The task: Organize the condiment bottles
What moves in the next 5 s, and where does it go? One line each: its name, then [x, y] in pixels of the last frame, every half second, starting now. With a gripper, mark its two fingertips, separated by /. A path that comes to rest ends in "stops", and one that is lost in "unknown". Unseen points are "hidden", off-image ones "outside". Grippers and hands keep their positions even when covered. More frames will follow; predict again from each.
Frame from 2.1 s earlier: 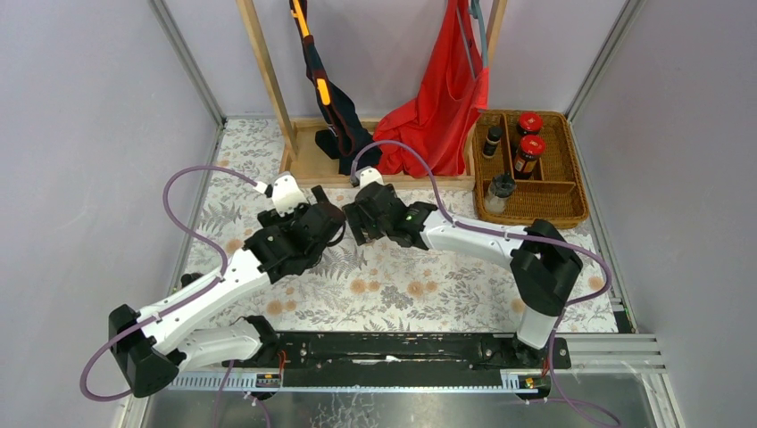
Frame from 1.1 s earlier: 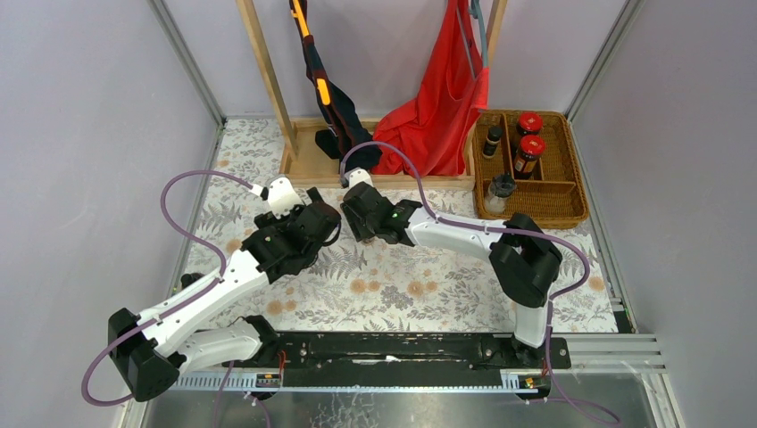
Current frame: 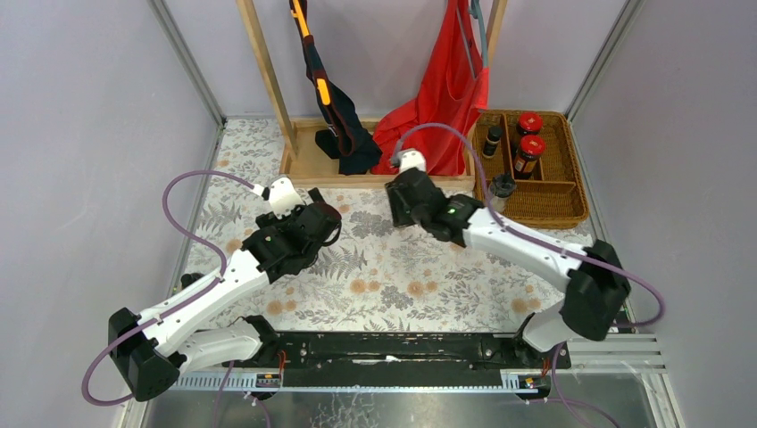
small dark spice bottle: hidden [459, 195] [473, 177] [487, 159] [492, 153] [491, 157] stops
right gripper: [396, 226]/[413, 222] [453, 201]/[469, 201] [467, 178]/[483, 179] [480, 155]/[497, 157] [485, 147]/[502, 149] [483, 150]/[500, 152] [481, 153]/[499, 155] [480, 153]/[501, 155] [481, 148]/[505, 151] [485, 140]/[510, 144] [470, 147]/[498, 152]

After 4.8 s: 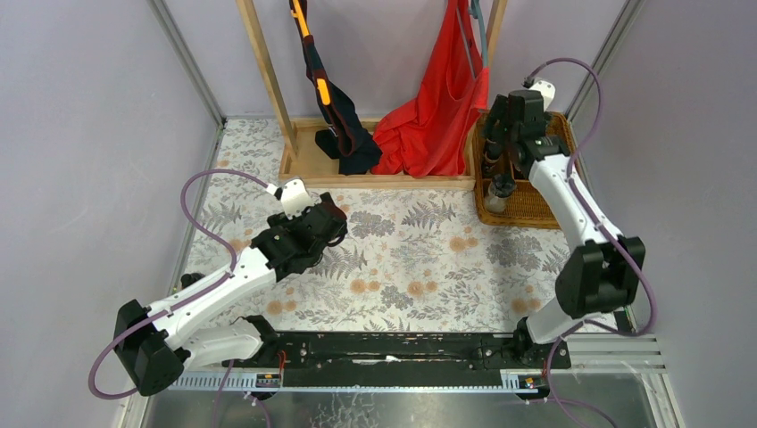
left gripper: [270, 219]/[324, 194] [259, 218]/[313, 191] [242, 216]/[293, 185] [222, 225]/[271, 187] [203, 242]/[246, 218] [186, 254]/[226, 249] [166, 268]/[207, 265] [161, 284]/[203, 280] [159, 294]/[203, 290] [156, 303]/[202, 297] [152, 301]/[201, 297]
right gripper: [486, 136]/[513, 141] [459, 170]/[487, 175] [447, 204]/[474, 209] [442, 219]/[468, 223] [441, 223]/[467, 227] [441, 226]/[467, 230] [441, 228]/[467, 232] stops

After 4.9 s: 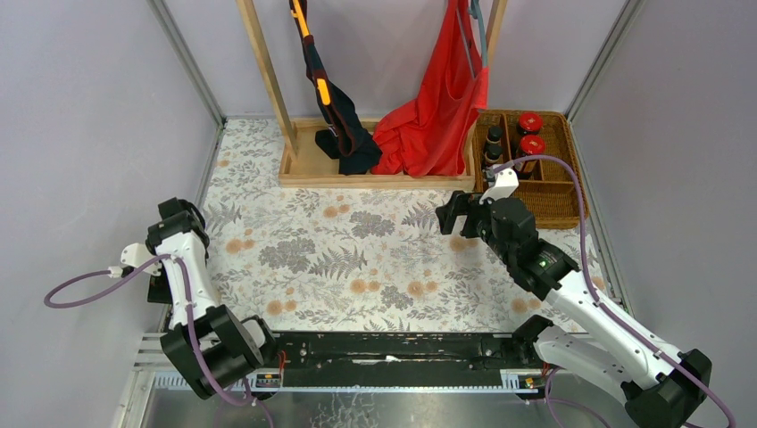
white bottle with black cap: hidden hidden hidden hidden hidden hidden hidden [225, 265] [266, 244] [325, 229] [368, 232]
left gripper: [153, 301]/[201, 297] [152, 301]/[201, 297] [154, 299]/[200, 293] [158, 295]/[199, 289] [159, 292]/[199, 287] [163, 290]/[201, 285] [184, 276]/[214, 274] [207, 261]/[230, 262] [254, 248]/[273, 242] [314, 232]/[334, 224] [358, 236]/[379, 229]

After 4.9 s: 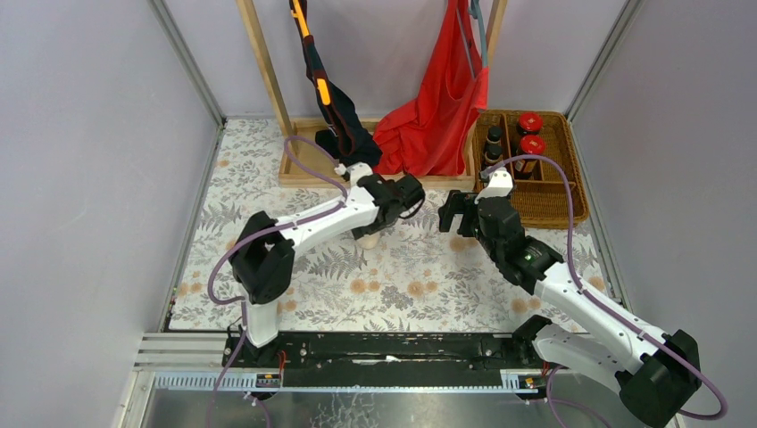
left gripper: [357, 235]/[378, 228] [363, 240]/[383, 233] [363, 240]/[383, 233] [362, 241]/[383, 233] [360, 243]/[385, 233] [355, 244]/[389, 232] [354, 239]/[396, 227] [301, 207]/[352, 179] [271, 214]/[323, 182] [251, 221]/[302, 187] [249, 222]/[300, 186]
right gripper: [442, 232]/[467, 235] [442, 232]/[467, 235] [442, 232]/[467, 235] [442, 232]/[467, 235] [442, 232]/[467, 235] [442, 232]/[467, 235] [443, 232]/[468, 235] [442, 232]/[467, 235] [413, 233]/[438, 233] [384, 236]/[409, 231] [375, 242]/[401, 234]

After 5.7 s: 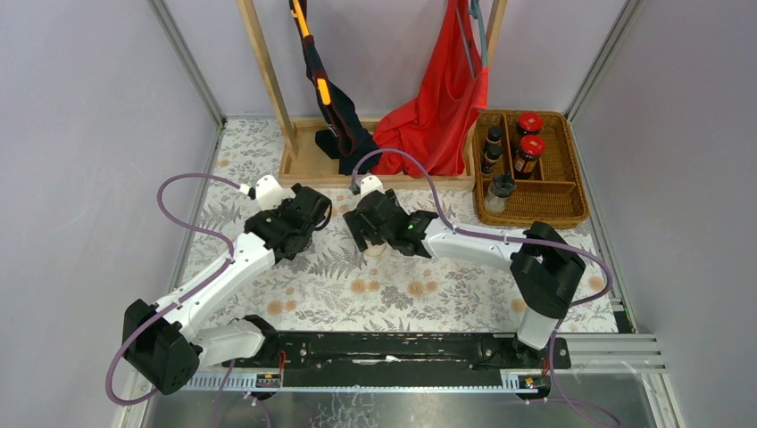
white bottle with black cap: [373, 236] [373, 236] [374, 237] [384, 240] hidden hidden [515, 216] [528, 211] [531, 200] [526, 195] [525, 196]
right gripper: [361, 251]/[389, 239] [361, 249]/[387, 239] [364, 249]/[384, 240] [374, 251]/[394, 244] [419, 233]/[440, 232] [466, 221]/[488, 224] [501, 212]/[524, 217] [518, 204]/[540, 208] [523, 190]/[544, 195] [519, 184]/[540, 189] [517, 184]/[538, 189]

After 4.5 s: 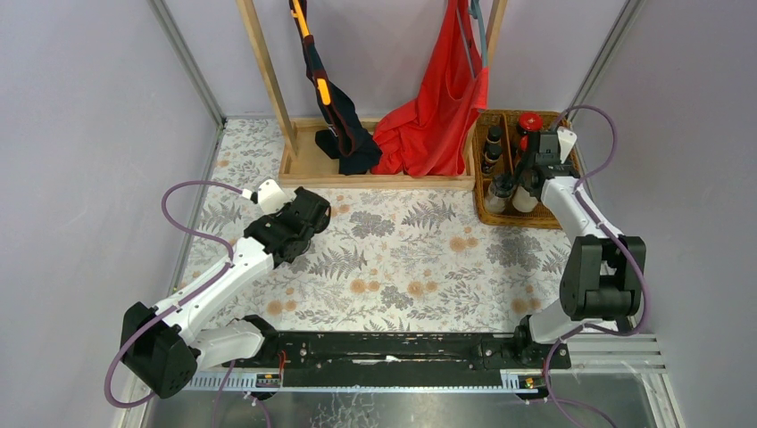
left gripper: [248, 227]/[299, 189] [248, 227]/[299, 189] [250, 227]/[299, 190] [250, 227]/[299, 190] [250, 227]/[299, 190] [250, 227]/[299, 190] [251, 227]/[299, 190] [257, 229]/[307, 196] [266, 234]/[317, 204] [270, 233]/[321, 205] [272, 232]/[323, 205]
right gripper: [519, 184]/[541, 189] [517, 184]/[538, 189] [519, 184]/[541, 189] [518, 184]/[542, 189] [516, 181]/[544, 187] [499, 180]/[528, 186] [461, 185]/[488, 193] [428, 215]/[454, 218] [415, 229]/[440, 230] [415, 238]/[440, 240] [415, 241]/[440, 242]

